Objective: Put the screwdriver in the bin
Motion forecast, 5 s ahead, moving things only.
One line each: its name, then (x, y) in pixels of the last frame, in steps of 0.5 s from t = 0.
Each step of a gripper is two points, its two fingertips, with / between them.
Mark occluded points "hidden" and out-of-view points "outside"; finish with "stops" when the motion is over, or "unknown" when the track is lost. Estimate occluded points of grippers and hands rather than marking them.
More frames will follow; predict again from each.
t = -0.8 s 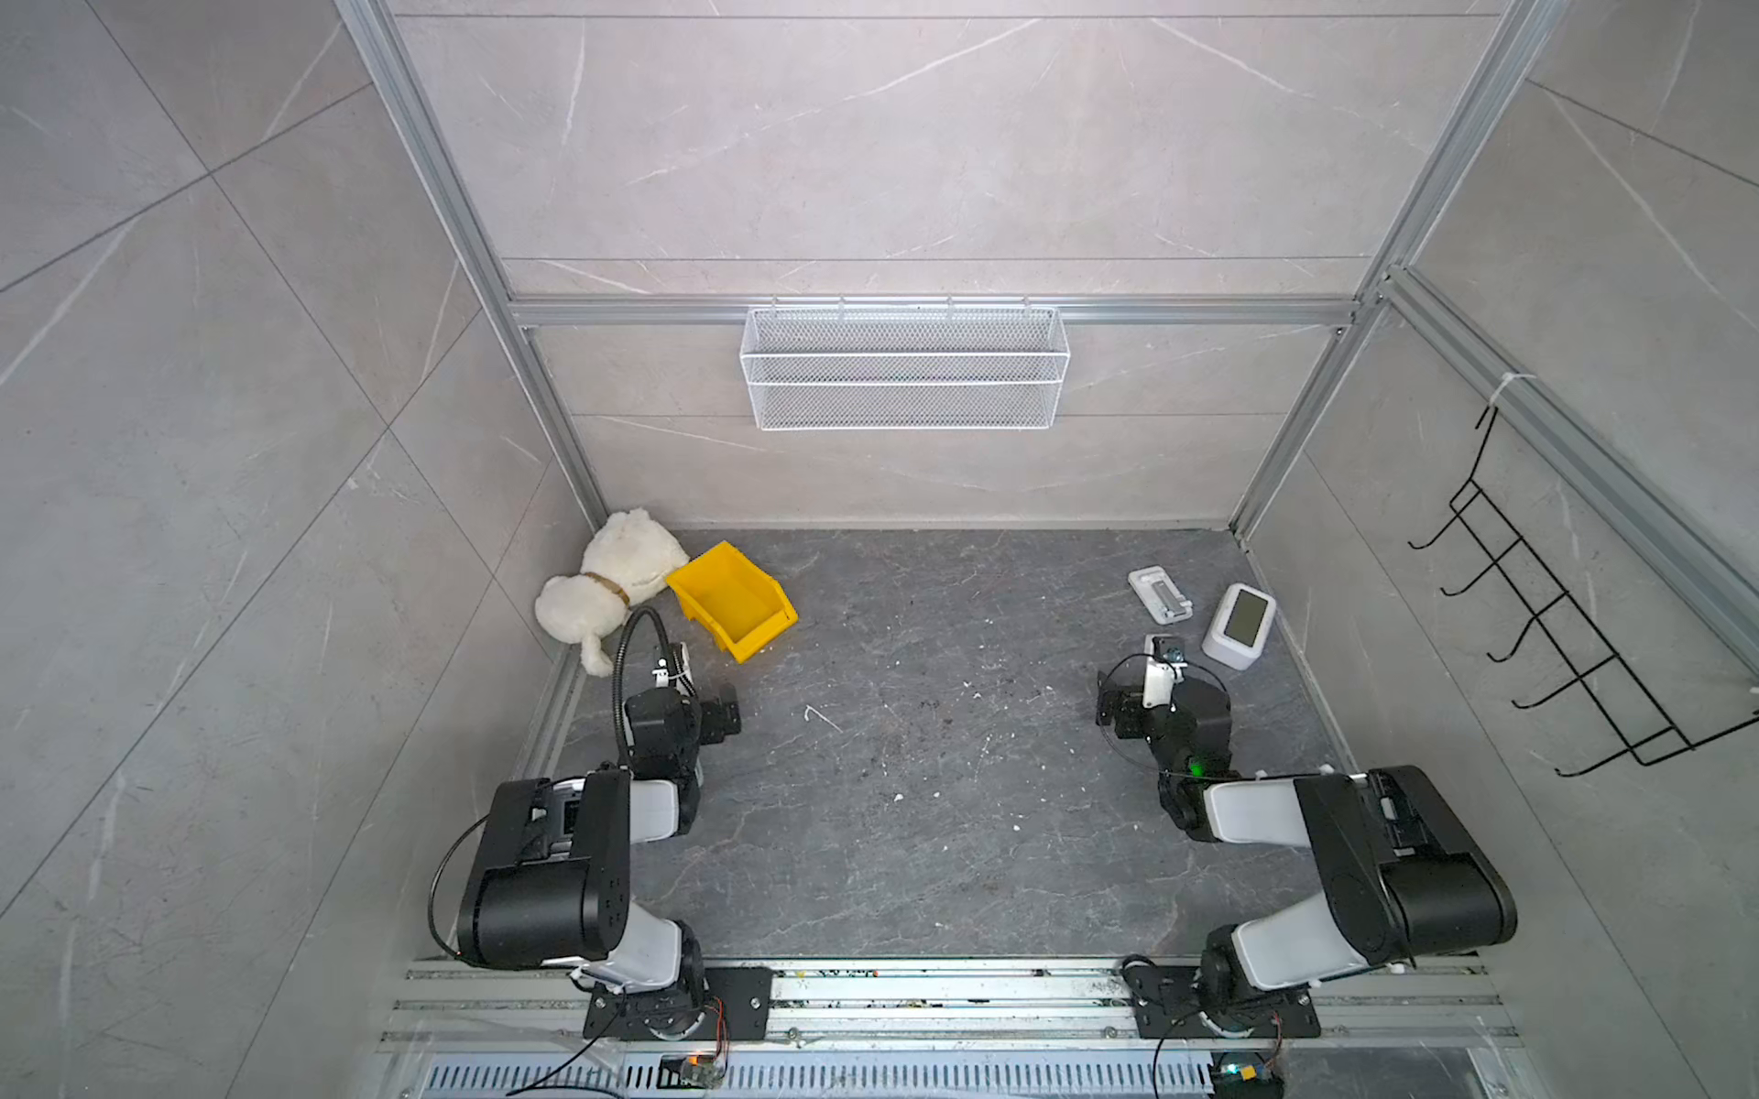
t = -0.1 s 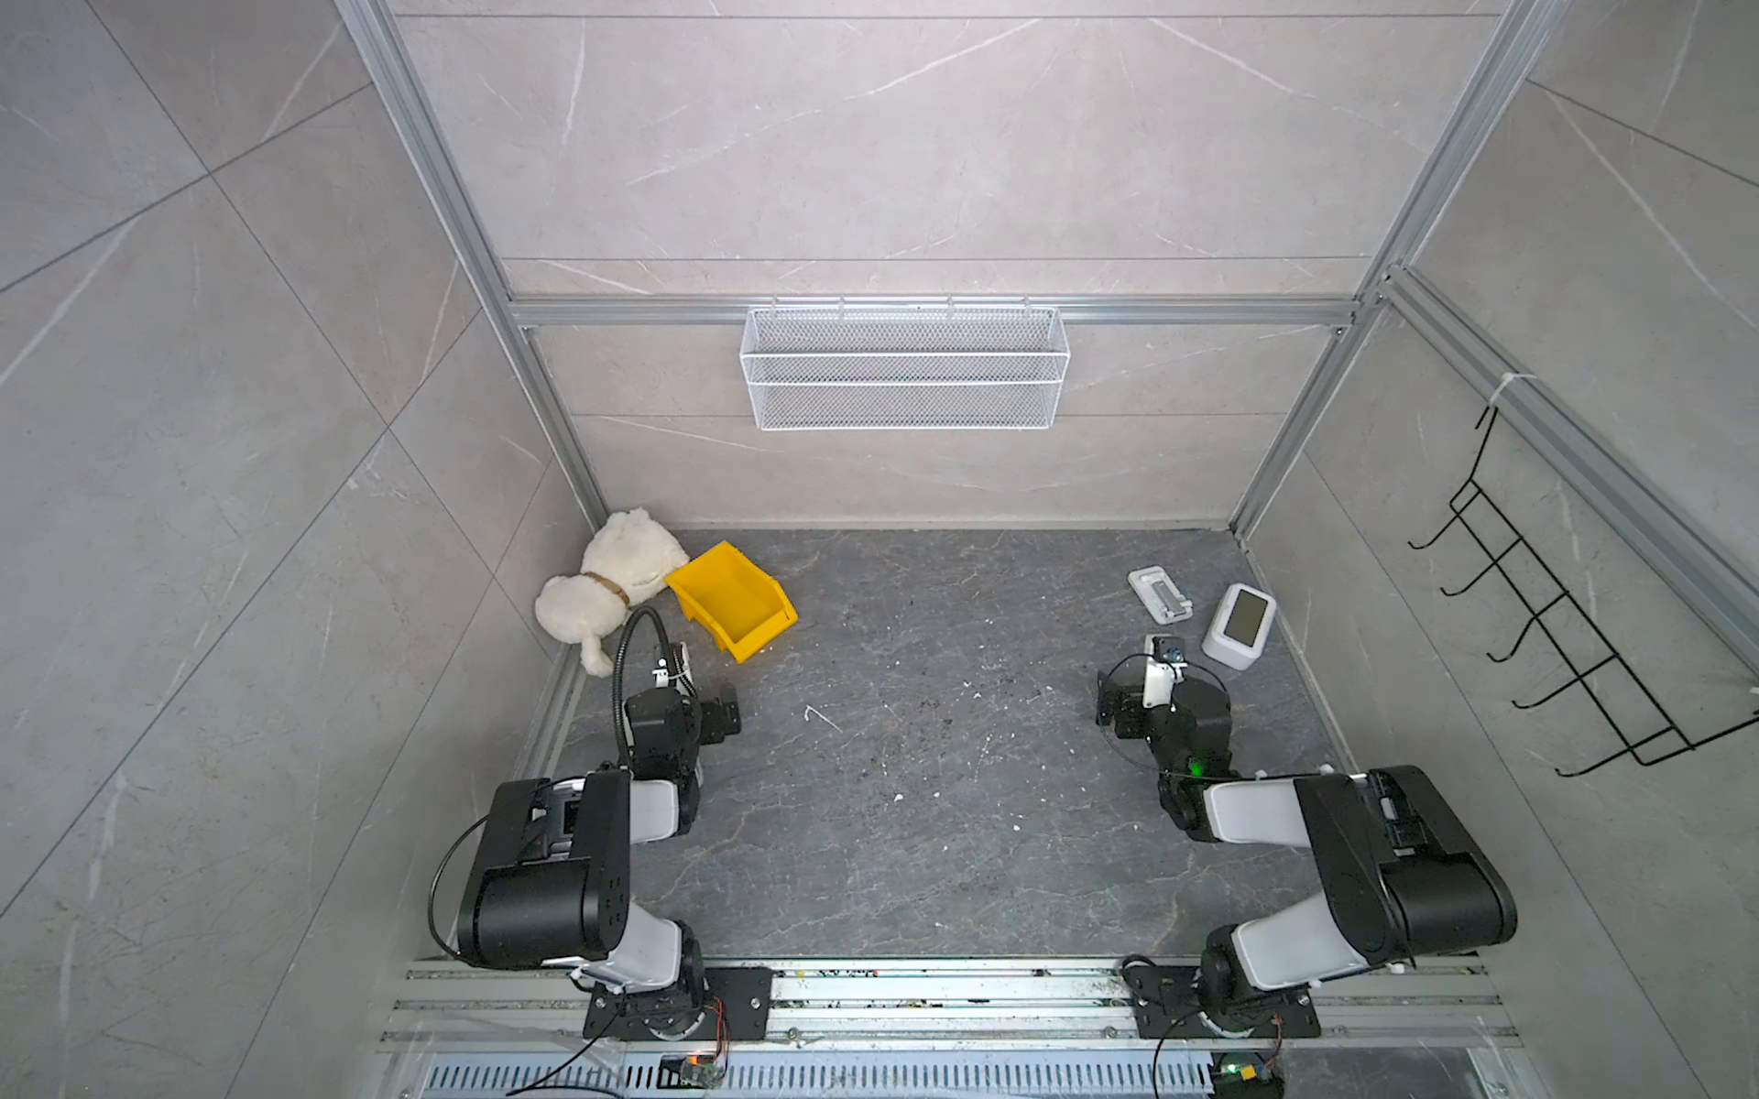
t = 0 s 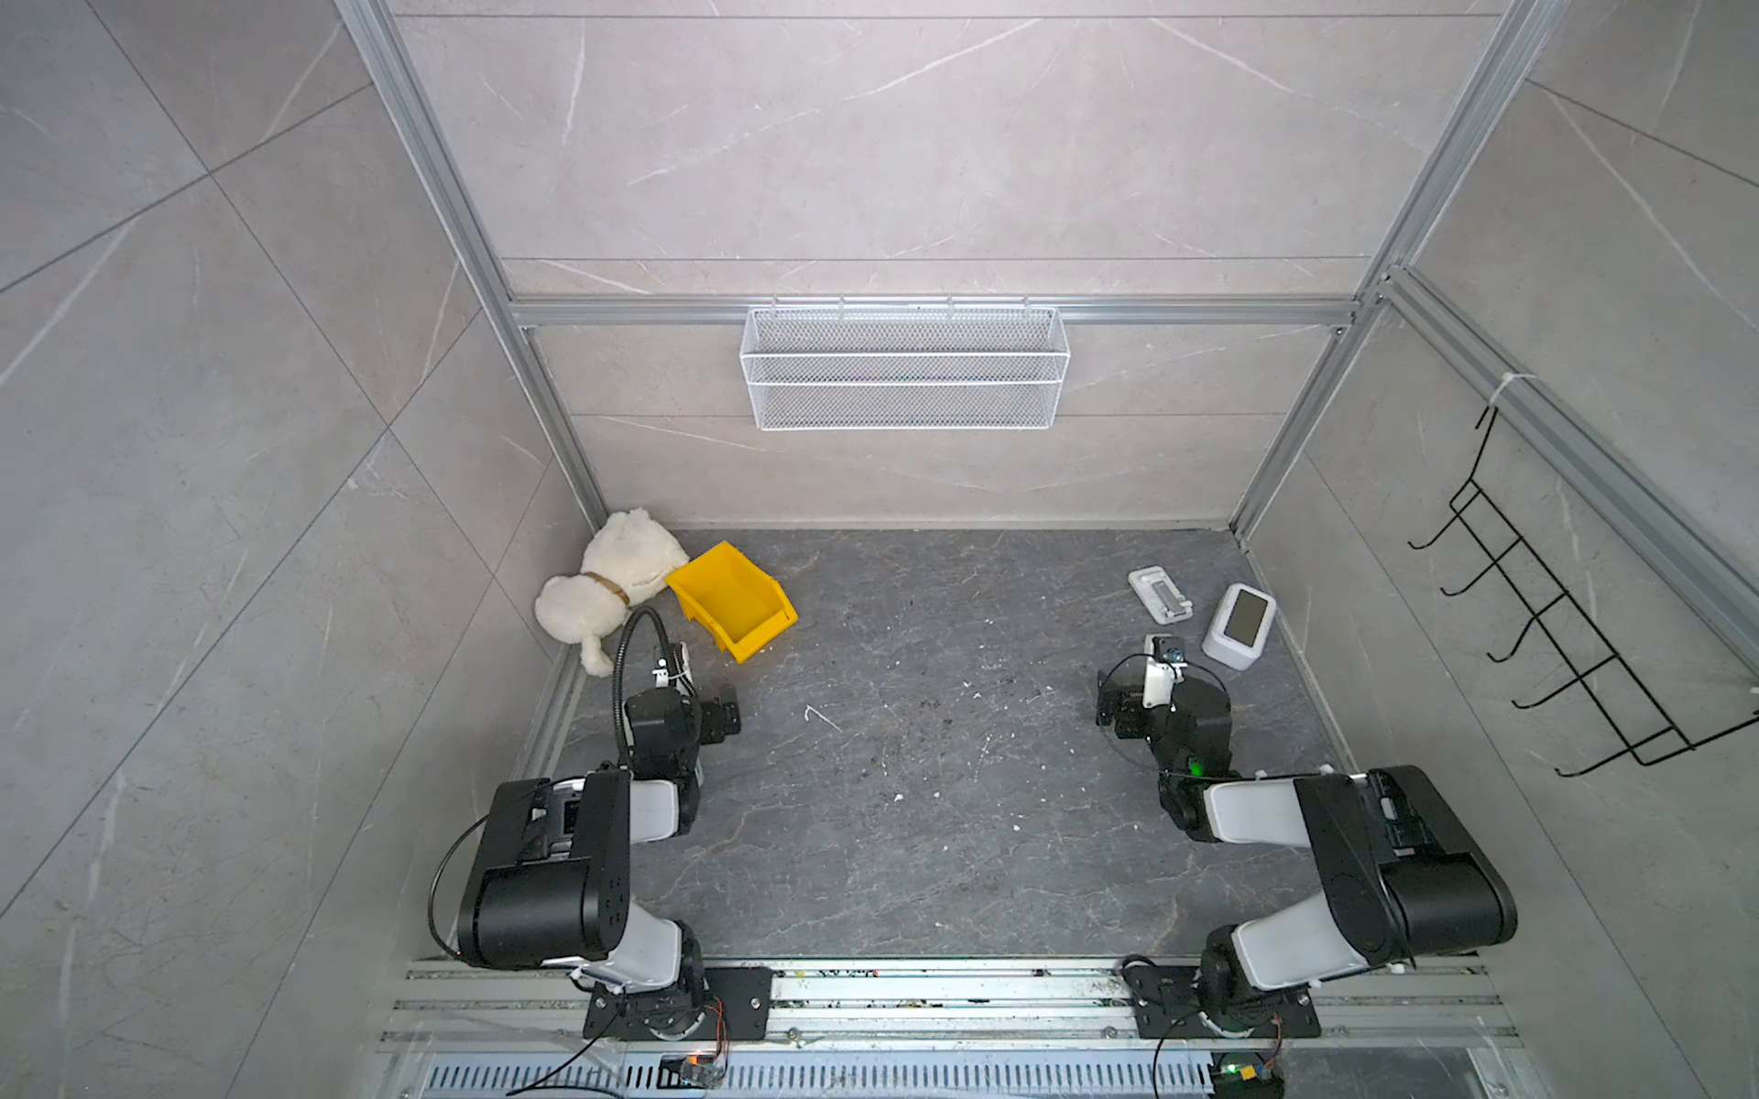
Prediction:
clear-handled screwdriver: hidden hidden (1163, 723) (1163, 723) hidden hidden hidden hidden (1091, 632) (1022, 623) (951, 630)
left gripper: (654, 703)/(731, 703) (766, 696)/(829, 709) (873, 703)/(922, 727) (930, 739)/(972, 757) (942, 745)/(983, 761) (943, 745)/(984, 761) (943, 745)/(984, 761) (947, 734)/(984, 739) (946, 706)/(976, 703) (934, 665)/(971, 672) (932, 646)/(961, 661)
right gripper: (1102, 690)/(1179, 690) (1127, 679)/(1171, 659) (1146, 683)/(1167, 646) (1140, 719)/(1162, 679) (1142, 725)/(1164, 689) (1150, 721)/(1161, 704) (1152, 720)/(1160, 706) (1154, 718)/(1162, 704) (1101, 686)/(1111, 677) (1018, 669)/(1029, 661) (957, 679)/(968, 671)

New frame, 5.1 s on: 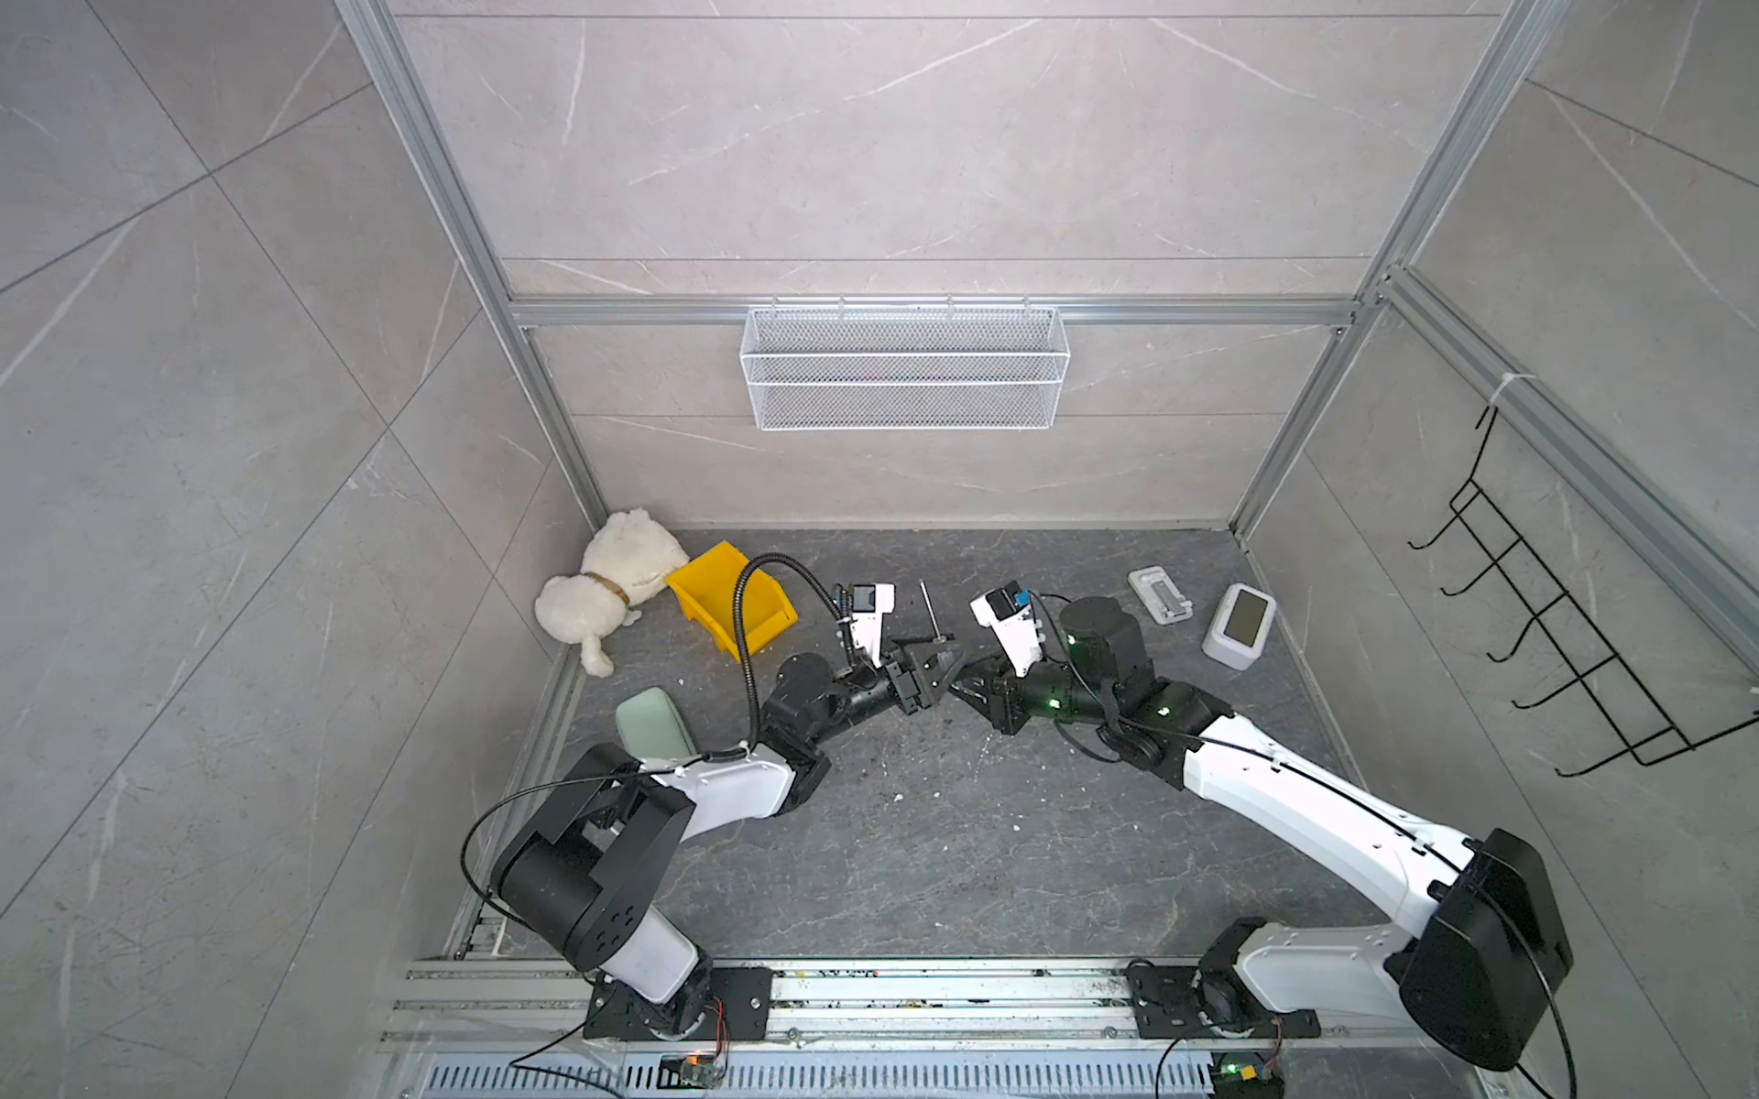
clear-handled screwdriver: (937, 632) (935, 632) (909, 630) (808, 627) hidden hidden hidden hidden hidden (731, 602) (731, 602)
left gripper: (932, 643)/(959, 659) (937, 645)/(954, 654) (912, 644)/(923, 649) (813, 636)/(824, 642) (756, 613)/(767, 618) (741, 587)/(752, 593) (737, 589)/(748, 595) (715, 585)/(756, 599) (715, 562)/(760, 569) (701, 667)/(764, 668) (689, 706)/(764, 706)
right gripper: (945, 681)/(956, 673) (942, 683)/(963, 666) (931, 690)/(967, 658) (874, 714)/(928, 685) (808, 713)/(870, 699) (796, 714)/(860, 703) (797, 714)/(860, 703) (797, 714)/(860, 703) (827, 719)/(892, 708) (931, 691)/(997, 696) (1064, 697)/(1136, 699)

